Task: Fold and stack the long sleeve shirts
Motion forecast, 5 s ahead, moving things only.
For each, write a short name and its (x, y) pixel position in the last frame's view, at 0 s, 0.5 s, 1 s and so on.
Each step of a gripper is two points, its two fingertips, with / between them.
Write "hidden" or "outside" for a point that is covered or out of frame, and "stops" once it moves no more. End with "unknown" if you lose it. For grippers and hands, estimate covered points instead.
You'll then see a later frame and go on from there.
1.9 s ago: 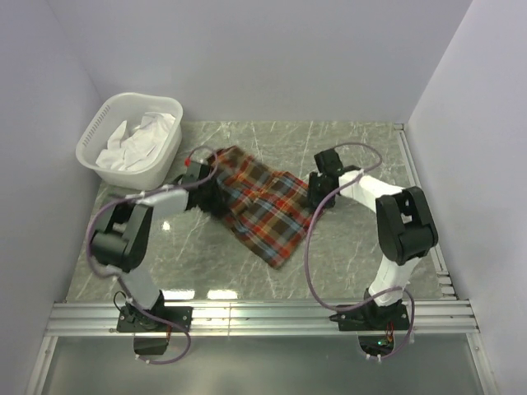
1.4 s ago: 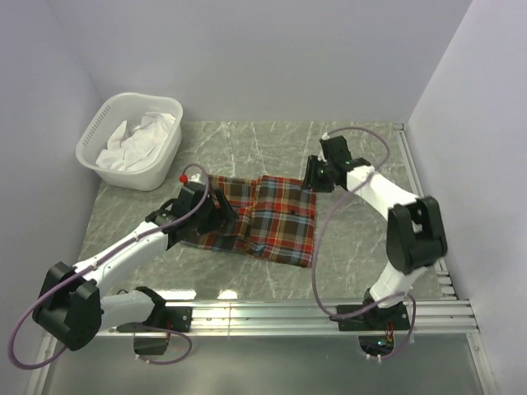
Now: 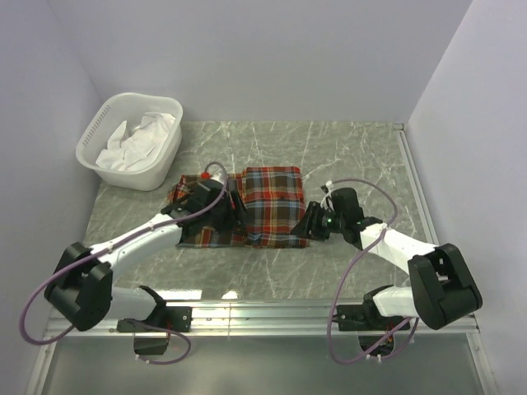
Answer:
red plaid long sleeve shirt: (240, 208) (240, 209) (240, 209) (240, 209) (238, 207) (238, 206) (235, 204) (232, 203) (234, 205) (239, 210) (250, 212)
robot's left gripper: (238, 226)/(253, 221) (246, 242)/(248, 241) (238, 242)/(247, 239) (243, 222)/(270, 224) (287, 239)/(306, 253) (292, 239)/(307, 250) (298, 243)/(298, 243) (291, 242)/(291, 242) (293, 243)/(293, 243) (300, 241)/(300, 241) (292, 232)/(313, 240)
robot's right gripper: (291, 231)/(298, 234) (293, 240)/(299, 244) (300, 241)/(305, 245) (320, 209)/(341, 219) (341, 215)/(364, 228) (346, 216)/(369, 231) (332, 217)/(353, 230) (305, 211)/(320, 226) (288, 202)/(298, 217) (284, 204)/(289, 212) (297, 203)/(298, 203)

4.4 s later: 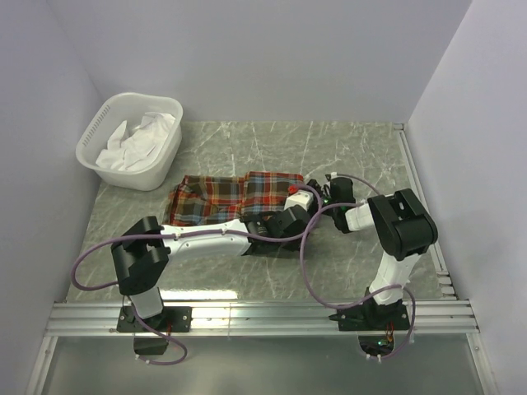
red plaid long sleeve shirt: (237, 209) (244, 213) (277, 210) (284, 210) (280, 208) (273, 207) (268, 209) (267, 211) stops
robot's left gripper: (300, 240)/(300, 240) (296, 237)/(312, 243) (246, 211)/(269, 210) (224, 229)/(236, 222) (237, 228)/(239, 226) (237, 231)/(238, 229) (238, 232)/(238, 232) (238, 232)/(238, 232) (238, 232)/(238, 232) (237, 233)/(237, 233) (229, 233)/(233, 229)
robot's right gripper: (283, 202)/(290, 212) (292, 207)/(293, 207) (322, 194)/(324, 194) (326, 176)/(328, 176) (314, 180)/(315, 179) (287, 187)/(288, 186) (273, 199)/(274, 198) (260, 203)/(263, 201) (255, 202)/(261, 200) (256, 198)/(258, 198) (243, 205)/(256, 202)

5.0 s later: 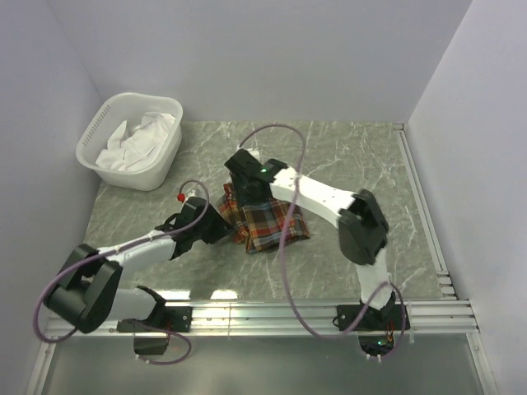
red plaid long sleeve shirt: (263, 210) (263, 209) (264, 208) (260, 209) (256, 210) (255, 209) (253, 207) stops
robot's left gripper: (228, 232)/(233, 228) (227, 219)/(242, 209) (245, 218)/(247, 217) (239, 213)/(239, 213) (231, 223)/(231, 223) (229, 220)/(229, 220) (227, 212)/(227, 212) (216, 193)/(231, 187) (231, 240)/(240, 236) (225, 226)/(239, 216) (232, 195)/(244, 186)
robot's right gripper: (243, 203)/(256, 201) (271, 193)/(283, 194) (279, 208)/(290, 209) (277, 221)/(287, 222) (275, 229)/(283, 230) (261, 228)/(268, 228) (258, 241)/(264, 242) (257, 230)/(263, 230) (261, 240)/(267, 241) (264, 224)/(269, 226) (258, 200)/(263, 203)

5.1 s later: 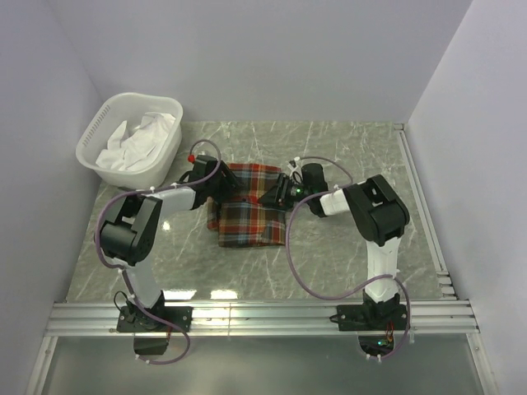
robot's left gripper: (231, 194)/(243, 184) (232, 170)/(243, 160) (235, 169)/(244, 160) (224, 164)/(238, 153) (217, 200)/(238, 190) (214, 198)/(236, 193) (203, 177)/(227, 169) (205, 225)/(224, 214) (209, 220)/(215, 215) (184, 202)/(207, 192) (241, 211)/(269, 219)
robot's right gripper: (259, 201)/(264, 204) (264, 174)/(268, 177) (269, 172)/(272, 178) (282, 167)/(287, 172) (277, 217)/(286, 219) (245, 250)/(254, 250) (260, 219)/(272, 220) (292, 190)/(305, 192) (288, 204)/(295, 205) (273, 227)/(285, 230) (321, 203)/(343, 214)

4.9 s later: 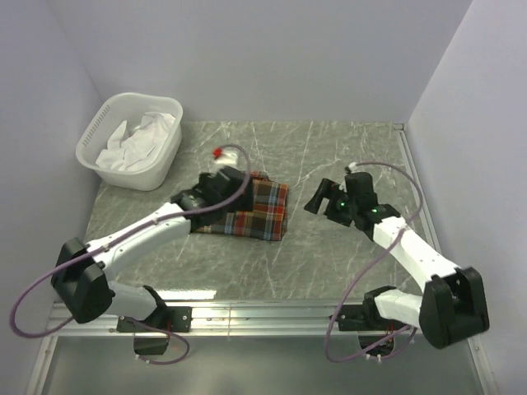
red plaid long sleeve shirt: (241, 205) (241, 204) (239, 202) (237, 201) (236, 200) (236, 200) (239, 203) (263, 201) (282, 199) (298, 197) (313, 194)
robot's left gripper: (220, 198)/(249, 199) (268, 225)/(289, 242) (270, 225)/(280, 234) (267, 226)/(267, 226) (269, 226)/(269, 226) (270, 227)/(270, 227) (270, 226)/(279, 230) (234, 200)/(262, 202) (179, 198)/(206, 194) (173, 198)/(200, 192) (170, 198)/(197, 191)
robot's right gripper: (305, 207)/(326, 216) (331, 205)/(353, 218) (329, 210)/(350, 222) (305, 207)/(320, 222) (276, 203)/(286, 218) (257, 202)/(267, 217) (258, 212)/(258, 212) (282, 207)/(282, 207) (348, 164)/(348, 164) (332, 160)/(333, 160) (297, 202)/(298, 199)

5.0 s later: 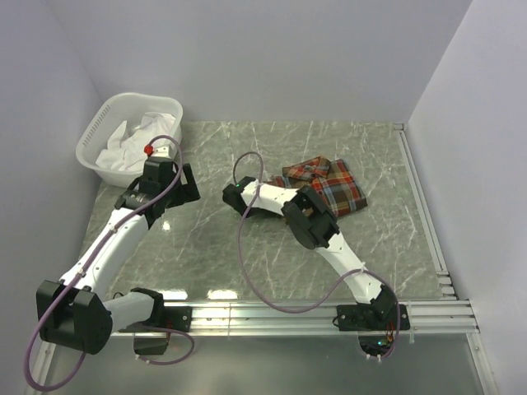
red plaid long sleeve shirt: (314, 194) (313, 195) (308, 194) (306, 197) (301, 210) stops
robot's left gripper: (170, 198)/(197, 191) (163, 194)/(189, 185) (188, 193)/(208, 181) (220, 200)/(238, 190) (238, 210)/(251, 202) (247, 209)/(258, 202) (249, 201)/(259, 194) (253, 206)/(255, 205) stops
robot's right gripper: (295, 203)/(296, 199) (262, 219)/(269, 207) (295, 198)/(304, 196) (288, 233)/(294, 231) (278, 248)/(285, 245) (277, 228)/(285, 225) (268, 193)/(277, 192) (258, 183)/(269, 183) (260, 192)/(270, 191) (256, 193)/(267, 191) (266, 194)/(266, 194)

